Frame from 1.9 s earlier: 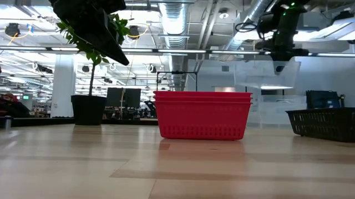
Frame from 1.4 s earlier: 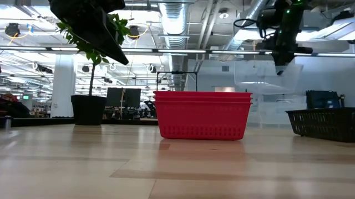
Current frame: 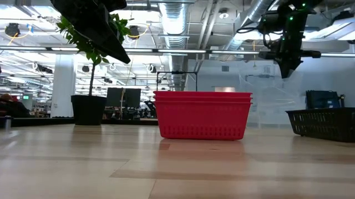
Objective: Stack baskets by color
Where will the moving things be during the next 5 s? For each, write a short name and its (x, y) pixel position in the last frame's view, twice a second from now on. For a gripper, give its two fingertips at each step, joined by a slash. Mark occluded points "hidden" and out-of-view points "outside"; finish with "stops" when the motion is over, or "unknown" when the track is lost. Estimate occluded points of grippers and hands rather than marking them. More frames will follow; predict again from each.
clear plastic bin: (268, 85) (279, 100) (281, 107) stops
black plastic basket: (326, 124) (326, 124) (326, 124) (326, 124) (326, 124) (326, 124) (323, 123) (297, 102) (243, 71) (191, 54) (190, 94)
robot's left gripper: (129, 63)/(124, 56) (129, 63)/(124, 56) (131, 61)/(125, 54) (137, 55)/(131, 48) (145, 48)/(138, 39) (146, 47)/(139, 38) (146, 47)/(139, 38) (146, 47)/(140, 37) (146, 47)/(140, 37) (143, 51)/(138, 41) (142, 57)/(138, 50)
robot's right gripper: (282, 81)/(284, 81) (279, 81)/(286, 81) (262, 61)/(271, 63) (282, 60)/(289, 64) (301, 87)/(313, 91) (295, 104)/(307, 108) (302, 123)/(311, 124) (281, 102)/(283, 103) (231, 33)/(231, 34) (186, 51)/(186, 51) (184, 90)/(184, 90)

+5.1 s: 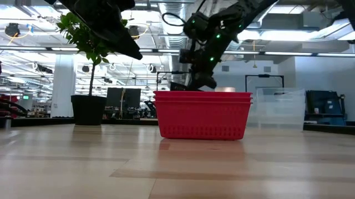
robot's right gripper: (186, 94)/(186, 94) (187, 97)/(187, 97) (186, 98)/(186, 98) (188, 99)/(188, 97) (192, 100)/(191, 98) (189, 90)/(189, 89) (190, 93)/(191, 89) (190, 90)/(190, 90) (193, 92)/(193, 92) (195, 103)/(195, 103) (198, 102)/(197, 98)

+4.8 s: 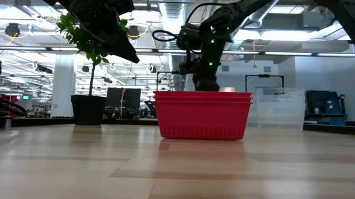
robot's left gripper: (139, 62)/(135, 55) (139, 62)/(135, 56) (139, 63)/(135, 56) (139, 62)/(135, 56) (139, 62)/(135, 56) (143, 22)/(142, 17) (126, 23)/(126, 14) (101, 49)/(100, 39) (97, 60)/(93, 49) (95, 58)/(88, 48) (96, 58)/(89, 48)
robot's right gripper: (198, 106)/(197, 103) (185, 91)/(186, 88) (177, 97)/(178, 97) (176, 98)/(176, 98) (176, 98)/(176, 98) (199, 53)/(199, 53) (228, 34)/(228, 35) (242, 55)/(242, 55) (258, 74)/(258, 74) (277, 60)/(277, 60) (282, 48)/(280, 50)

